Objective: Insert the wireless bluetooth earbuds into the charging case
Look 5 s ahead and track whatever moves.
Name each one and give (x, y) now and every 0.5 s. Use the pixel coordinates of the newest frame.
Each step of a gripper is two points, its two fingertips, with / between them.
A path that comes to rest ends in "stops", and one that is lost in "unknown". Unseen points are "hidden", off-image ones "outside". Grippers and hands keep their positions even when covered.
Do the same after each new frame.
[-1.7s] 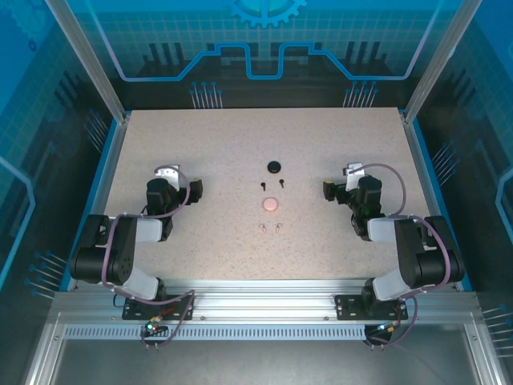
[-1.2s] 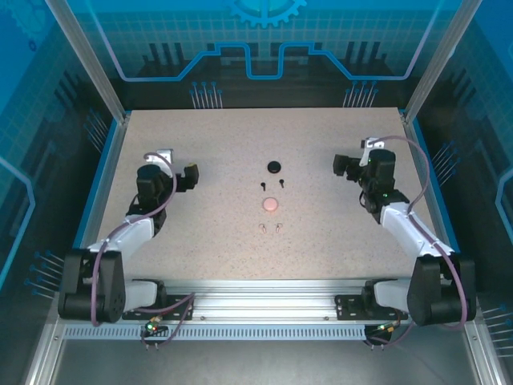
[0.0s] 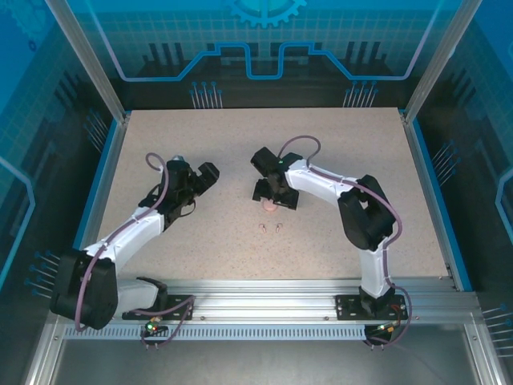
pink charging case: (270, 205) (270, 205) (270, 205) (269, 205) (271, 207) (269, 186) (265, 172) stops
robot's left gripper: (194, 187)/(213, 171) (197, 184)/(216, 168) (199, 184)/(218, 167) (200, 185)/(218, 168) (200, 186)/(218, 170) (217, 191)/(234, 181) (243, 183)/(255, 179) (255, 177)/(263, 175) (258, 176)/(264, 174) stops
robot's right gripper: (262, 199)/(286, 205) (262, 198)/(282, 205) (263, 201)/(281, 208) (264, 202)/(278, 207) (267, 205)/(279, 209) (265, 183)/(276, 189) (261, 167)/(269, 176) (259, 166)/(267, 175) (258, 166)/(265, 175) stops

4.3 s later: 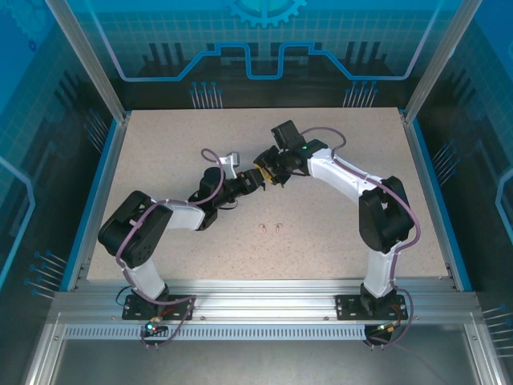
pink charging case: (264, 173) (263, 172) (265, 170) (269, 174) (271, 184) (271, 184) (271, 183) (270, 183) (271, 182) stops
robot's left gripper: (258, 174)/(264, 172) (260, 174)/(262, 173) (260, 173)/(263, 172) (266, 178)/(268, 178) (267, 186)/(270, 186) (268, 187)/(270, 187) (268, 185)/(270, 185) (268, 185)/(270, 185) (267, 183)/(269, 184) stops
robot's right gripper: (258, 166)/(265, 176) (258, 166)/(265, 175) (267, 147)/(282, 165) (284, 181)/(303, 182) (276, 189)/(291, 186) (276, 185)/(289, 183) (285, 188)/(298, 188) (276, 180)/(288, 178) (277, 183)/(289, 183) (281, 187)/(293, 188) (281, 186)/(289, 185)

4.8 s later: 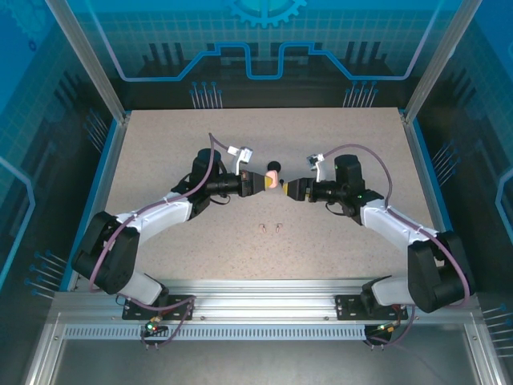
robot's left gripper: (268, 181)/(270, 181) (269, 179)/(271, 180) (269, 179)/(271, 179) (269, 179)/(271, 179) (270, 177)/(272, 178) (270, 177)/(272, 177) (258, 175)/(273, 178) (261, 169)/(271, 175) (267, 177)/(273, 179) (268, 181)/(273, 183) (269, 181)/(273, 182)
robot's right gripper: (284, 187)/(293, 187) (278, 183)/(285, 182) (278, 182)/(284, 182) (278, 179)/(282, 179) (275, 177)/(278, 177) (276, 177)/(276, 177) (283, 173)/(283, 173) (287, 173)/(287, 173) (278, 177)/(278, 177) stops

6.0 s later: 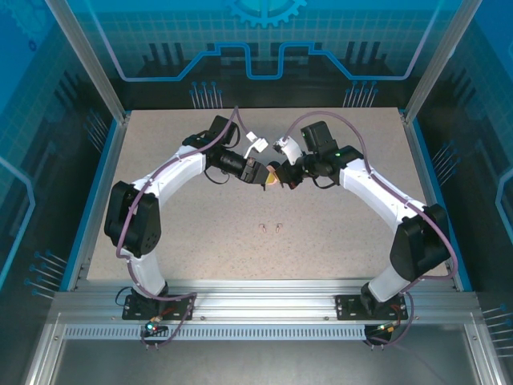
pink charging case: (272, 175) (272, 175) (266, 178) (240, 166) (220, 146) (210, 130) (208, 125) (207, 124) (207, 124) (215, 128) (237, 145)
robot's left gripper: (270, 180)/(273, 181) (270, 179)/(272, 180) (264, 182)/(266, 183) (241, 171)/(245, 173) (221, 147)/(225, 150) (211, 134)/(217, 137) (209, 127)/(215, 130) (209, 127)/(215, 130) (209, 127)/(215, 130) (216, 130)/(221, 133) (240, 149)/(245, 154)
robot's right gripper: (276, 174)/(276, 174) (276, 173)/(276, 173) (279, 167)/(287, 162) (281, 179)/(294, 178) (261, 216)/(273, 212) (258, 225)/(268, 221) (257, 227)/(266, 222) (257, 229)/(265, 224) (261, 227)/(263, 226) (265, 209)/(266, 208) (288, 142)/(290, 141)

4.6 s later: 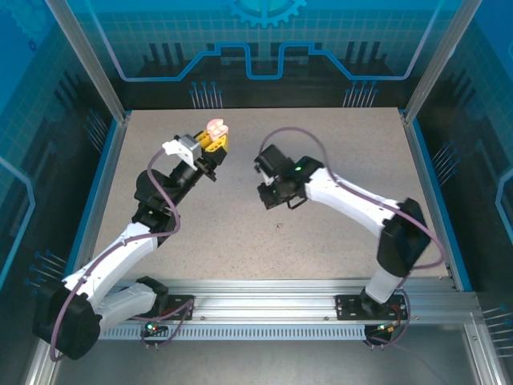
pink charging case: (217, 129) (242, 149) (256, 155) (255, 154) (254, 154) (253, 153) (253, 152) (250, 149) (247, 147) stops
robot's left gripper: (219, 131)/(224, 135) (244, 151)/(248, 156) (258, 157)/(262, 162) (257, 156)/(261, 161) (256, 155)/(260, 160) (255, 155)/(259, 160) (255, 154)/(259, 159) (252, 150)/(256, 155) (248, 148)/(253, 153) stops
robot's right gripper: (268, 198)/(270, 197) (288, 135)/(291, 134) (267, 136)/(269, 134) (257, 149)/(259, 147) (254, 149)/(257, 147) (252, 154)/(253, 153) (253, 150)/(268, 137) (298, 158)/(317, 159) (288, 210)/(303, 215) (276, 220)/(290, 224) (273, 221)/(284, 225)

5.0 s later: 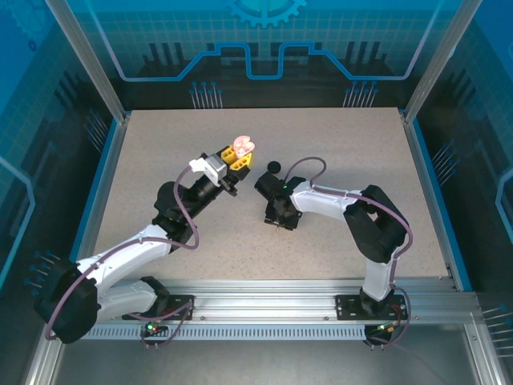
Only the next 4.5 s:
robot's right gripper: (273, 221)/(284, 225) (276, 224)/(284, 226) (276, 224)/(281, 225) (267, 224)/(275, 222) (266, 223)/(275, 223) (268, 223)/(275, 223) (269, 222)/(273, 223) (274, 209)/(278, 209) (293, 144)/(297, 145) (283, 121)/(287, 121)

